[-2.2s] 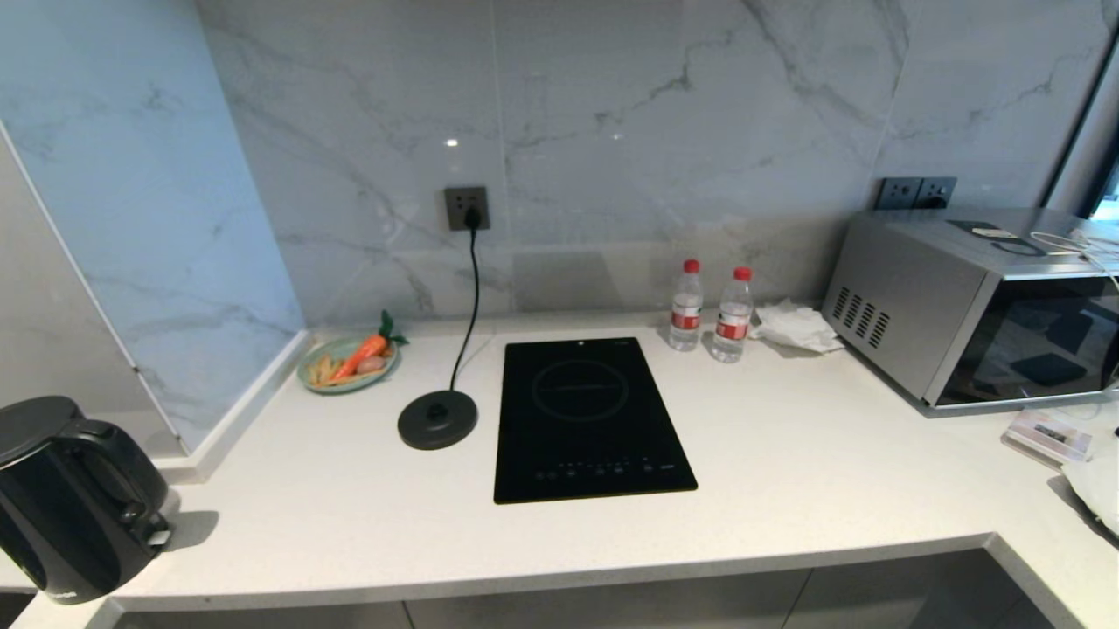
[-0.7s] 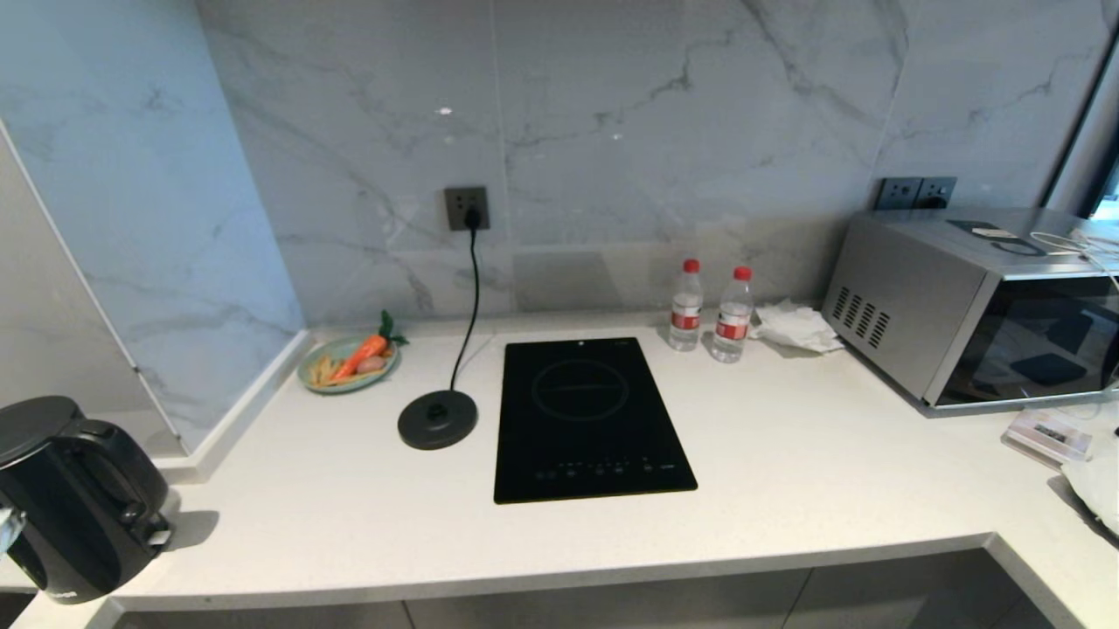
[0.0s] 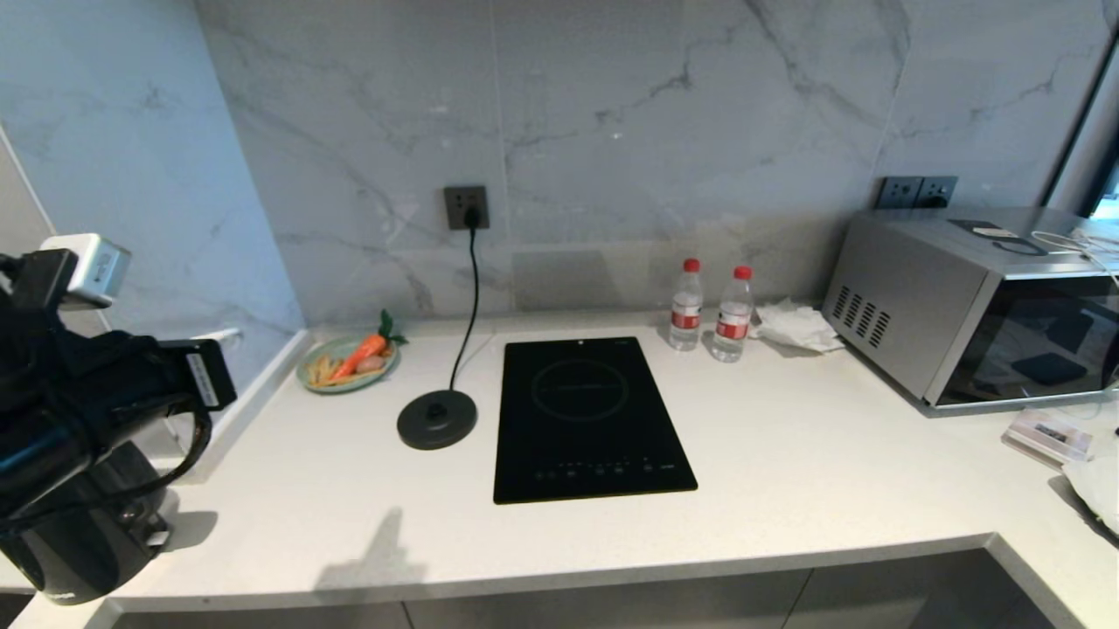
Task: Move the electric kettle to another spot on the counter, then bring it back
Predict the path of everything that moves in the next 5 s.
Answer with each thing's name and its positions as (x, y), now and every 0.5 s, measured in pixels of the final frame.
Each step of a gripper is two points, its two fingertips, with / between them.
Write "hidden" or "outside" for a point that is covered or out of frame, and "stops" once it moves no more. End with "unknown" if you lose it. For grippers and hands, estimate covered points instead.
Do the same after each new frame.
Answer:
robot's left gripper: (235, 324)/(238, 323) (250, 335)/(253, 335) (203, 373)/(205, 373) (166, 410)/(168, 409) (150, 432)/(153, 432) (139, 450)/(141, 450) (128, 470)/(164, 463) (112, 473)/(172, 462) (118, 460)/(185, 448) (128, 445)/(197, 435) (115, 445)/(194, 429)

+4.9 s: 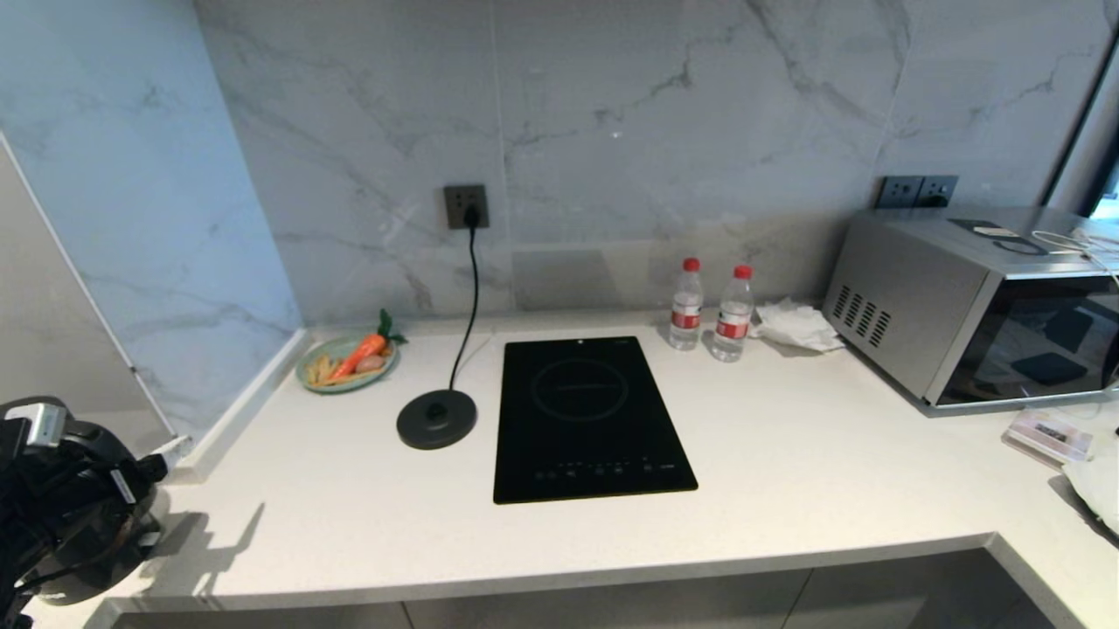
black electric kettle: (70, 500) (69, 501) (56, 515) (56, 516) (50, 517) (47, 517) (55, 513) (61, 508) (67, 504) (82, 496) (133, 476)
robot's left gripper: (115, 446)/(192, 430) (120, 442)/(199, 427) (127, 444)/(205, 430) (128, 448)/(205, 432) (106, 452)/(188, 429) (108, 448)/(168, 429) (131, 439)/(149, 433) (122, 443)/(140, 437) (103, 440)/(124, 434) (128, 403)/(149, 399) (195, 386)/(216, 384)

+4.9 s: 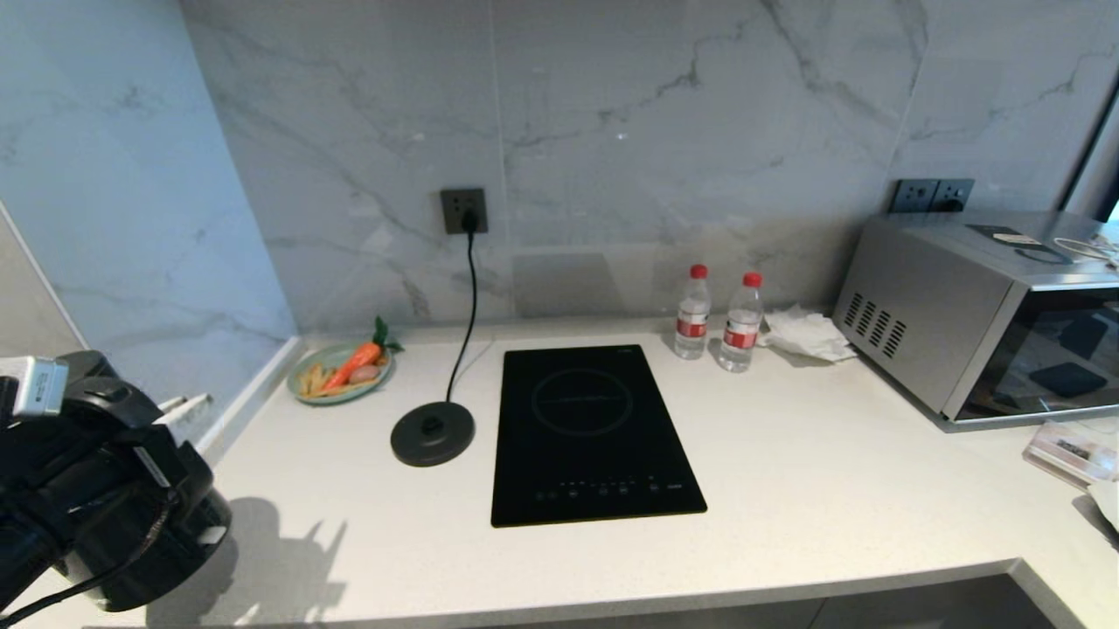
black electric kettle: (126, 480) (181, 449) (234, 433) (269, 432) (287, 435) (311, 445) (341, 459) (374, 460) (391, 447) (400, 444) (388, 446)
robot's left gripper: (183, 388)/(204, 385) (259, 344)/(282, 341) (324, 335)/(347, 333) (370, 344)/(391, 344) (371, 350)/(393, 350) (365, 346)/(387, 345) (396, 357)/(418, 355) (440, 361)/(461, 358) (453, 349)/(474, 346) (469, 369)/(486, 367) (442, 395)/(460, 394)

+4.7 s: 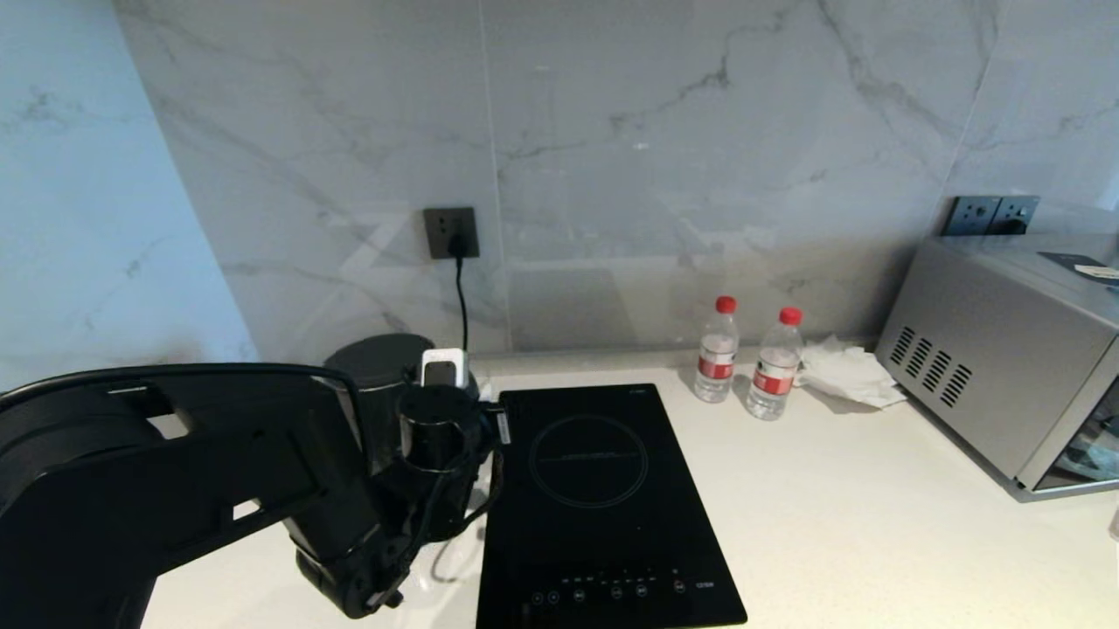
black electric kettle: (402, 444) (381, 446) (377, 447) (380, 447) (372, 447) stops
robot's left gripper: (465, 380)/(483, 378) (440, 399)/(458, 398) (444, 396)/(470, 395) (439, 390)/(499, 388) (428, 415)/(499, 420) (414, 423)/(491, 427) (403, 448)/(484, 450) (388, 475)/(473, 476) (392, 540)/(479, 554) (461, 548)/(544, 573) (486, 514)/(563, 526)

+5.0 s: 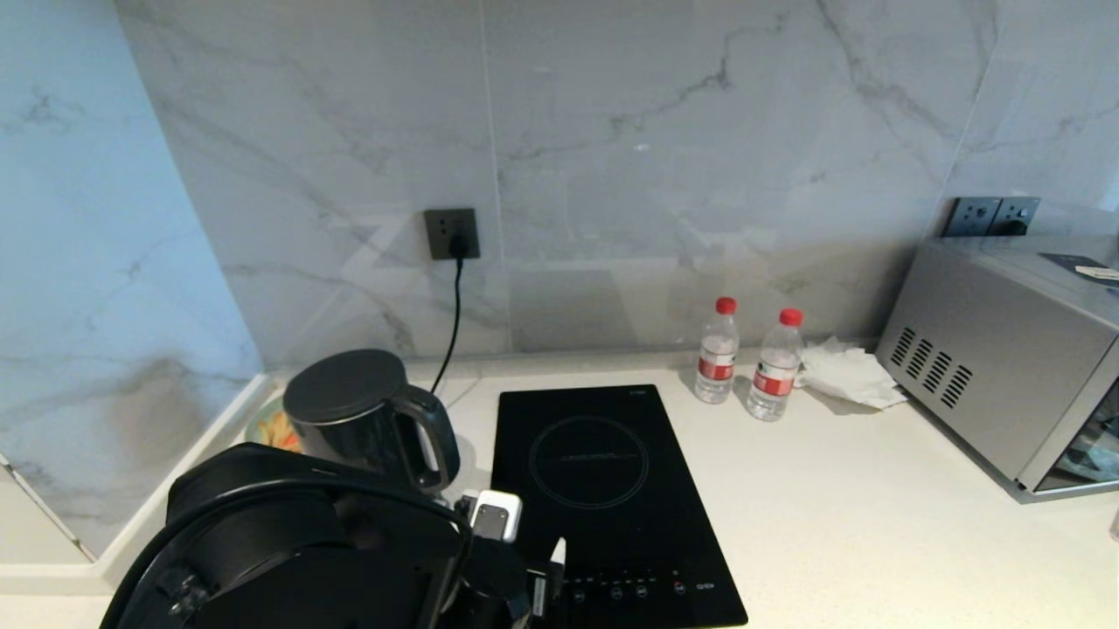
robot's left gripper: (486, 514)/(563, 526) (476, 489)/(551, 495) (466, 482)/(539, 488) (456, 481)/(528, 485) (453, 484)/(526, 489) (450, 486)/(523, 493) (450, 488)/(522, 495) (450, 490)/(522, 497) (450, 492)/(522, 502) (452, 494)/(524, 507) (459, 490)/(532, 501)

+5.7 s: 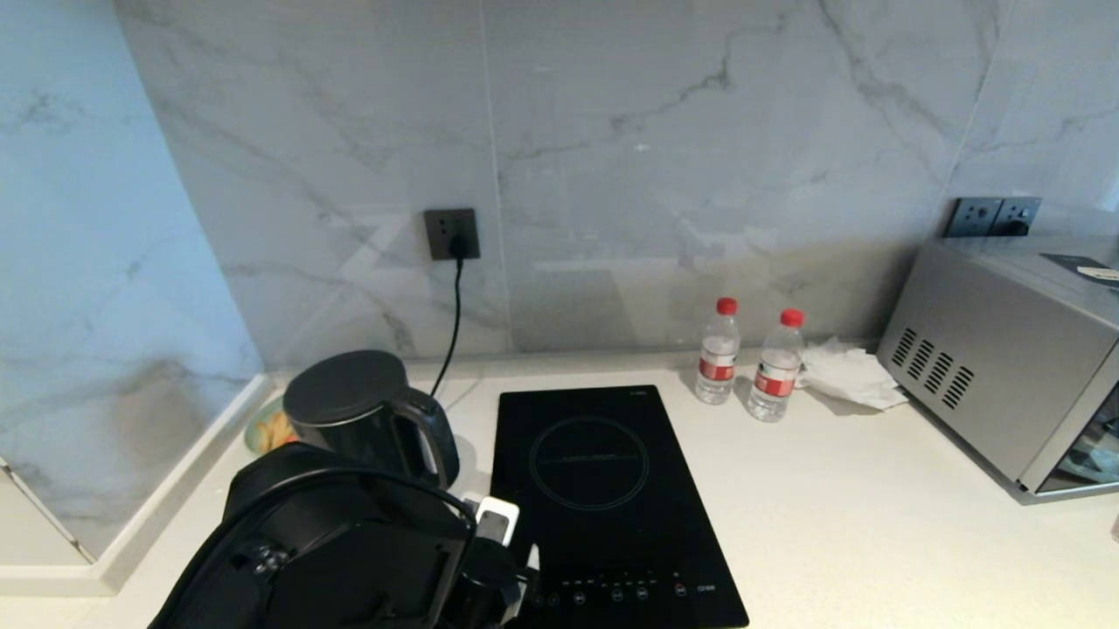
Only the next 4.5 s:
robot's left gripper: (464, 514)/(536, 535) (457, 516)/(527, 541) (444, 527)/(512, 559) (453, 569)/(527, 599) (478, 533)/(551, 548) (473, 518)/(545, 529) (451, 513)/(523, 521) (448, 504)/(520, 509) (441, 540)/(515, 556) (442, 559)/(520, 580)

